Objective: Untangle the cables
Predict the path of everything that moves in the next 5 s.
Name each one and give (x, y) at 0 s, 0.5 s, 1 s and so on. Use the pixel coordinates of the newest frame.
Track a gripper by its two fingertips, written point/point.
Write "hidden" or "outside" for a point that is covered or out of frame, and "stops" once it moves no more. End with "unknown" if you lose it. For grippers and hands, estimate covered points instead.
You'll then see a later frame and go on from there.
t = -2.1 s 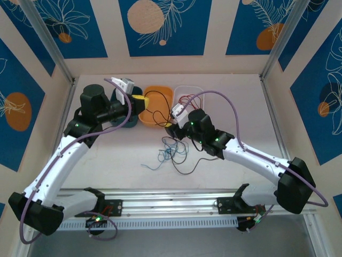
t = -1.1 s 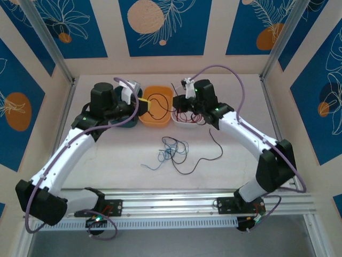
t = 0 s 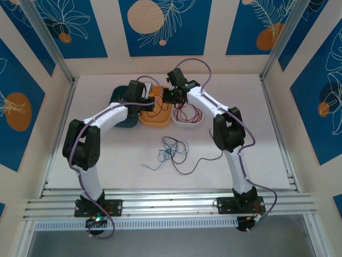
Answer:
black cable: (197, 155) (197, 155) (197, 155) (197, 155) (197, 155) (197, 155) (197, 155) (196, 154) (195, 148) (193, 143) (190, 137)
robot's left gripper: (152, 103)/(152, 103) (150, 105)/(150, 105) (147, 100)/(157, 99) (140, 100)/(157, 99) (130, 118)/(149, 118) (126, 127)/(144, 127) (129, 127)/(146, 126) (142, 129)/(158, 134) (156, 129)/(168, 140) (163, 123)/(174, 134) (176, 121)/(182, 135)
robot's right gripper: (165, 100)/(167, 100) (167, 96)/(173, 96) (185, 103)/(195, 103) (206, 131)/(216, 134) (206, 159)/(215, 162) (191, 167)/(201, 169) (189, 168)/(196, 170) (195, 167)/(195, 167) (197, 153)/(197, 153) (197, 144)/(197, 144) (195, 138)/(195, 138)

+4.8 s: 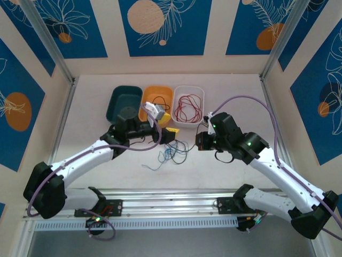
black cable: (192, 139) (187, 133) (183, 130) (179, 127) (164, 121) (150, 117) (147, 114) (150, 109) (152, 106) (154, 103) (154, 102)
robot's left gripper: (171, 118)/(179, 131) (180, 134)/(183, 146) (183, 141)/(184, 147) (181, 139)/(182, 139) (171, 128)/(172, 128) (158, 115)/(158, 115) (155, 111)/(155, 111) (161, 110)/(161, 110) (158, 100)/(159, 101) (156, 86)/(157, 87) (158, 98)/(158, 98)
robot's right gripper: (197, 139)/(197, 139) (192, 135)/(192, 135) (189, 130)/(189, 130) (185, 127)/(191, 126) (200, 117)/(210, 119) (200, 121)/(215, 124) (201, 124)/(219, 128) (202, 125)/(221, 130) stops

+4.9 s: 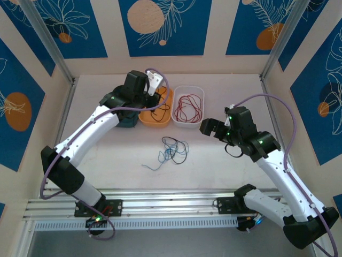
robot's left gripper: (157, 96)/(158, 96) (160, 103)/(160, 103) (161, 97)/(162, 97) (158, 96)/(159, 96) (152, 97)/(153, 97) (150, 99)/(152, 98) (145, 91)/(153, 90) (141, 95)/(149, 93) (133, 96)/(148, 95) (136, 96)/(143, 96) (139, 94)/(139, 94)
robot's right gripper: (204, 126)/(223, 132) (205, 127)/(223, 133) (205, 128)/(223, 135) (205, 128)/(223, 135) (201, 128)/(218, 134) (197, 128)/(215, 133) (191, 131)/(209, 135) stops

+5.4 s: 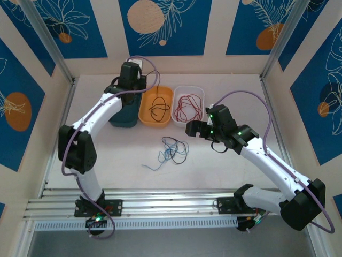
black cable: (149, 88) (153, 73) (159, 84) (159, 87) (160, 90) (159, 96) (159, 103) (157, 107) stops
robot's left gripper: (139, 79)/(139, 79) (142, 67)/(142, 67) (148, 70)/(148, 70) (153, 71)/(153, 71) (162, 68)/(162, 68) (153, 76)/(153, 76) (153, 89)/(153, 89) (150, 94)/(150, 94) (150, 98)/(150, 98) (150, 97)/(150, 97) (146, 98)/(153, 96)
robot's right gripper: (190, 128)/(208, 131) (189, 105)/(206, 105) (177, 87)/(192, 83) (175, 82)/(176, 81) (156, 98)/(157, 98) (160, 97)/(160, 97) (160, 98)/(160, 98) (161, 101)/(162, 101) (160, 100)/(166, 101) (159, 103)/(168, 104) (164, 106)/(175, 107)

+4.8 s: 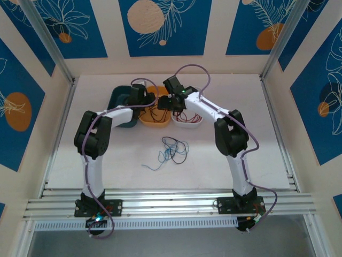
black cable: (175, 149) (175, 149) (175, 149) (175, 149) (175, 149) (175, 149) (176, 150) (175, 143) (175, 136) (177, 128) (170, 105)
robot's left gripper: (147, 98)/(152, 97) (143, 94)/(154, 91) (136, 94)/(153, 91) (146, 127)/(164, 130) (134, 136)/(153, 135) (134, 136)/(152, 135) (133, 136)/(152, 134) (134, 136)/(153, 135) (136, 131)/(154, 131) (144, 124)/(161, 130) (118, 129)/(137, 127)
robot's right gripper: (162, 107)/(173, 108) (166, 103)/(176, 104) (173, 105)/(186, 106) (191, 132)/(202, 133) (187, 157)/(194, 159) (183, 156)/(191, 157) (190, 158)/(190, 158) (187, 147)/(187, 147) (187, 130)/(187, 130) (191, 128)/(191, 128) (184, 103)/(184, 103)

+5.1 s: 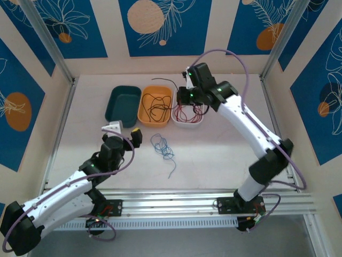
black cable: (168, 100) (161, 99) (159, 106) (158, 110) stops
blue cable: (164, 152) (164, 152) (164, 152) (164, 152) (164, 152) (164, 152) (165, 152) (167, 152) (170, 148) stops
robot's left gripper: (116, 131)/(136, 129) (115, 133)/(135, 130) (118, 134)/(137, 131) (123, 133)/(142, 132) (141, 136)/(156, 136) (160, 137)/(169, 143) (164, 146)/(167, 151) (169, 149)/(169, 150) (169, 139)/(169, 139) (166, 137)/(166, 137) (166, 137)/(166, 137)
robot's right gripper: (180, 98)/(180, 98) (168, 93)/(168, 93) (170, 105)/(171, 105) (168, 106)/(174, 106) (175, 106)/(186, 106) (191, 130)/(203, 131) (194, 136)/(206, 139) (193, 139)/(205, 143) (182, 144)/(194, 147) (175, 147)/(185, 148) (171, 147)/(176, 147)

